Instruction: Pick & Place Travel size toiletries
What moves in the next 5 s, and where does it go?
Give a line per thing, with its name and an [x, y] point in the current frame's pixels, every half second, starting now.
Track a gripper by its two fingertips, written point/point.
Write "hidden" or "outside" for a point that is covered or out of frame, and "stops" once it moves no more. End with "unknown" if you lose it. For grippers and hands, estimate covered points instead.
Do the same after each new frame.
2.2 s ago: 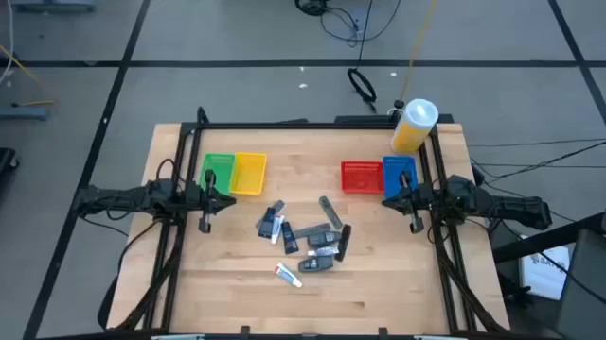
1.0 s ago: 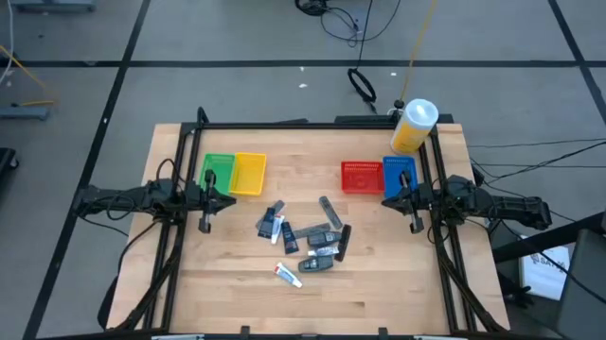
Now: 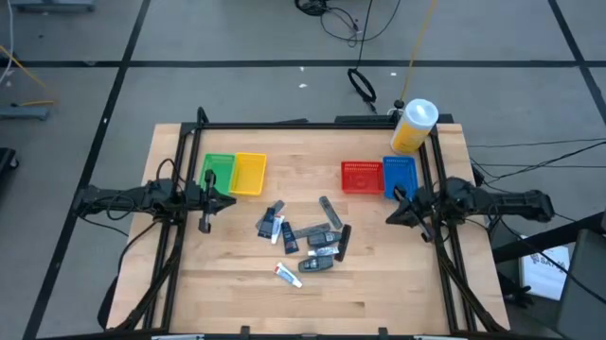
dark gray bottle: [324, 239] [324, 239] [324, 239] [324, 239] [324, 238] [328, 222] [346, 189] [363, 174] stops
robot's right gripper: [386, 223]/[386, 223] [370, 226]/[370, 226] [332, 231]/[331, 226] [318, 243]/[316, 224] [318, 243]/[316, 229] [317, 234]/[316, 222] [355, 184]/[358, 173] [354, 181]/[356, 171] [353, 182]/[355, 169] [354, 173]/[358, 161] [329, 216]/[330, 204]

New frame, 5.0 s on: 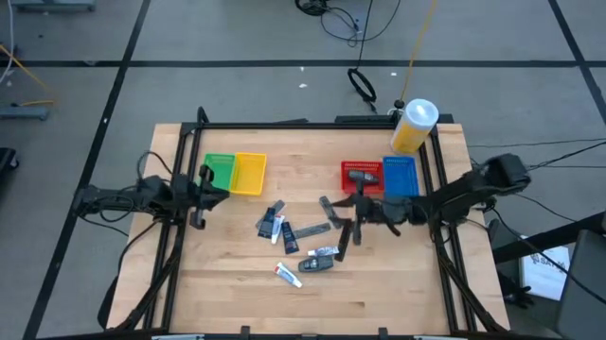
dark navy tube: [267, 223] [267, 223] [267, 223] hidden [270, 222] [273, 220] hidden hidden hidden hidden [253, 178]
robot's left gripper: [230, 192]/[230, 194] [249, 189]/[249, 190] [263, 221]/[263, 222] [266, 237]/[270, 241] [264, 219]/[277, 224] [272, 216]/[279, 218] [280, 216]/[280, 216] [256, 191]/[257, 191] [245, 169]/[247, 170] [252, 168]/[255, 169] [253, 173]/[255, 174]
robot's right gripper: [329, 216]/[330, 204] [318, 222]/[320, 213] stops

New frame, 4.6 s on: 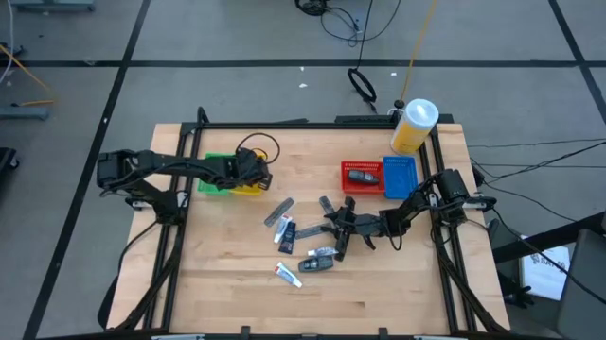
black folding comb: [343, 243] [343, 243] [343, 243] [343, 243] [343, 243] [343, 243] [343, 243] [343, 243] [346, 249] [350, 256] [344, 273]
robot's left gripper: [253, 168]/[255, 169] [253, 173]/[255, 174] [249, 168]/[258, 173] [270, 173]/[276, 178] [297, 205]/[301, 210] [303, 218]/[306, 223] [302, 221]/[305, 226] [302, 220]/[305, 226] [303, 220]/[306, 226] [343, 252]/[344, 260] [340, 280]/[341, 289]
robot's right gripper: [320, 226]/[322, 217] [320, 226]/[322, 217] [320, 226]/[322, 217] [319, 225]/[322, 216] [318, 237]/[317, 227] [337, 261]/[335, 242] [359, 263]/[362, 248] [348, 250]/[347, 234] [348, 261]/[342, 245] [354, 275]/[351, 258] [351, 283]/[351, 268]

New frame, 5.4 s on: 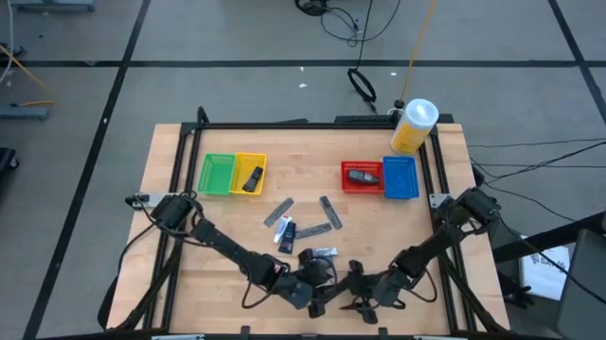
black folding comb: [337, 289] [341, 286] [343, 281] [344, 275] [343, 276] [341, 278] [341, 274] [343, 272] [344, 277] [342, 282] [343, 283]
dark gray bottle: [316, 264] [319, 262] [323, 260] [326, 259] stops
robot's left gripper: [335, 278]/[337, 285] [335, 274]/[337, 281] [336, 274]/[338, 280] [335, 275]/[337, 281] [336, 278]/[337, 285] [326, 272]/[327, 274] [329, 277]/[329, 277] [327, 277]/[327, 277] [329, 280]/[329, 280] [334, 286]/[334, 287] [334, 287]/[334, 287]
robot's right gripper: [341, 311]/[337, 294] [347, 301]/[341, 284] [343, 293]/[337, 279] [340, 284]/[335, 270] [339, 284]/[334, 270] [340, 290]/[335, 276] [338, 287]/[332, 273] [335, 284]/[331, 270] [335, 283]/[332, 269] [338, 286]/[334, 271] [341, 289]/[338, 280]

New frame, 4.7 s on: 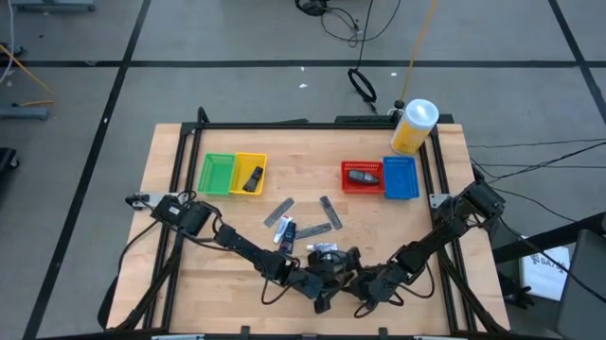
black folding comb: [341, 284] [345, 281] [367, 277] [383, 230] [398, 182] stops
robot's left gripper: [334, 287]/[334, 287] [334, 287]/[334, 287] [318, 280]/[318, 281] [297, 265]/[298, 265] [298, 265]/[298, 265] [298, 268]/[298, 269] [298, 270]/[298, 271] [293, 264]/[294, 265] [279, 223]/[280, 224] [265, 201]/[267, 205] [268, 224]/[279, 233]
robot's right gripper: [340, 289]/[335, 274] [341, 286]/[339, 282] [352, 286]/[352, 286] [377, 202]/[378, 202] [405, 175]/[405, 175] [396, 178]/[397, 178] [394, 178]/[397, 176] [376, 187]/[380, 183] [343, 235]/[343, 230] [330, 226]/[331, 221] [328, 216]/[330, 207]

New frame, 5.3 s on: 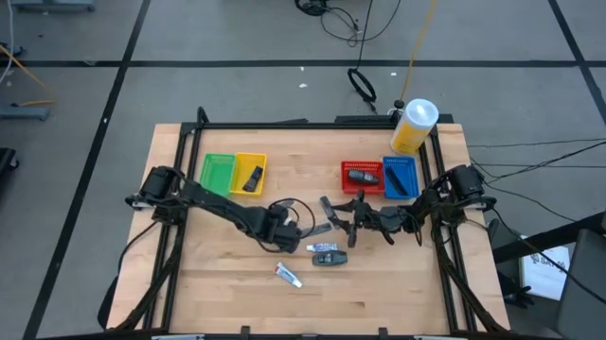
white toothpaste tube: [282, 229] [282, 229] hidden hidden hidden hidden hidden [220, 178] stops
robot's left gripper: [272, 228]/[282, 234] [279, 229]/[283, 231] [269, 227]/[271, 228] [223, 187]/[226, 188] [217, 175]/[219, 176] [216, 178]/[218, 179] [218, 178]/[221, 179] [212, 178]/[221, 182] [243, 175]/[250, 180] [296, 210]/[299, 217] [317, 227]/[320, 234]
robot's right gripper: [328, 216]/[330, 207] [328, 217]/[330, 207] [328, 217]/[330, 208] [328, 217]/[330, 208] [328, 217]/[330, 209] [328, 217]/[330, 209] [328, 217]/[330, 209] [328, 216]/[330, 208] [326, 235]/[325, 225] [327, 239]/[326, 228] [336, 263]/[333, 245]

